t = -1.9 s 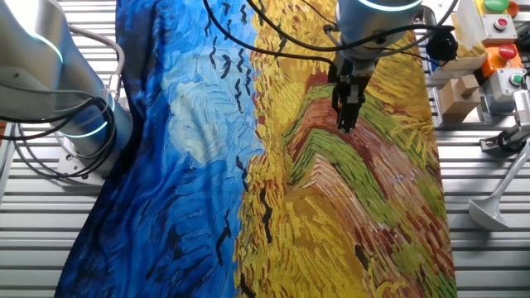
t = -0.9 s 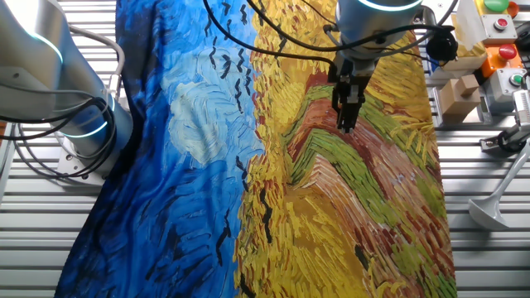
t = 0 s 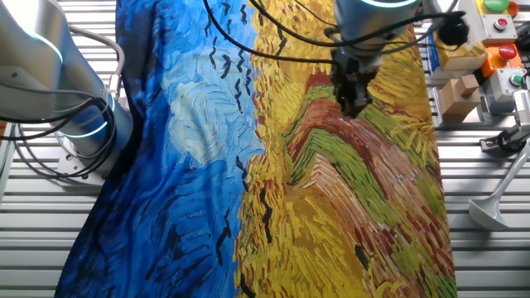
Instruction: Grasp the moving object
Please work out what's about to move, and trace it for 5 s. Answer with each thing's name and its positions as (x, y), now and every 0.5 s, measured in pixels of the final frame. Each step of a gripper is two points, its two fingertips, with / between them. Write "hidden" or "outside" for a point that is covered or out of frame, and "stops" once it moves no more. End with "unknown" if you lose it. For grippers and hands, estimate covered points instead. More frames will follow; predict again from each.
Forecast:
yellow toy turtle with blue flippers: hidden hidden hidden hidden hidden hidden hidden hidden (348, 86) (350, 92) (354, 94)
gripper: (338, 91)/(345, 115) (353, 108)/(354, 111) (360, 125)/(360, 125) (363, 136)/(363, 136) (367, 142)/(367, 142) (369, 148)/(369, 148) (368, 152)/(368, 152) stops

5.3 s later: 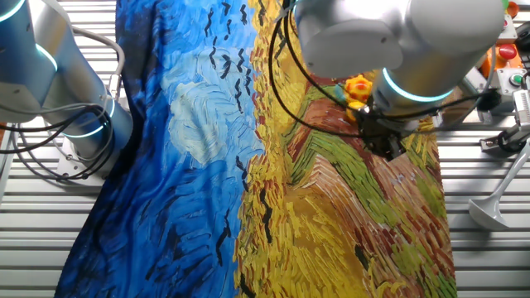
yellow toy turtle with blue flippers: (357, 96) (356, 97) (354, 98) (356, 100) (357, 102) (357, 105) (360, 108) (360, 110) stops
gripper: (368, 149)/(368, 149) (370, 131)/(370, 131) (370, 116)/(370, 116) (369, 113)/(370, 115) (363, 100)/(372, 109) (353, 96)/(382, 108) (348, 97)/(389, 105) (350, 99)/(385, 106) (352, 110)/(385, 121) (346, 117)/(379, 126) (345, 122)/(375, 131)

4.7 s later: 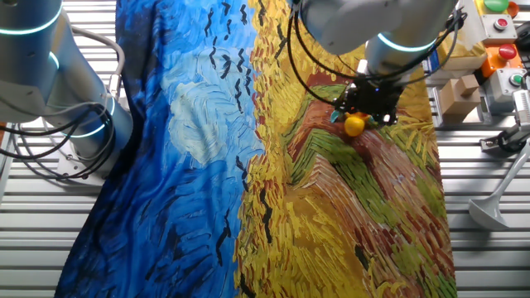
yellow toy turtle with blue flippers: (358, 113) (360, 113) (363, 107) (366, 100) (364, 99) (364, 112) (361, 138) (356, 156) (352, 160) stops
gripper: (345, 119)/(377, 128) (346, 122)/(371, 131) (353, 118)/(369, 125) (353, 110)/(368, 118) (353, 108)/(367, 118) (353, 121)/(367, 131) (350, 153)/(366, 163) (345, 166)/(360, 176) (341, 168)/(355, 177) (340, 168)/(356, 178) (338, 169)/(361, 182)

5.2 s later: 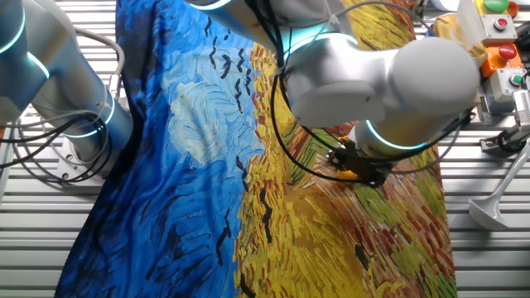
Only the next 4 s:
yellow toy turtle with blue flippers: (353, 161) (351, 161) (349, 161) (349, 161) (348, 162) (344, 162) (342, 163) stops
gripper: (339, 170)/(362, 184) (341, 160)/(364, 175) (345, 142)/(365, 158) (353, 147)/(358, 152) (354, 144)/(354, 144) (372, 128)/(372, 128) (370, 128)/(370, 128) (369, 124)/(369, 124) (362, 107)/(362, 107)

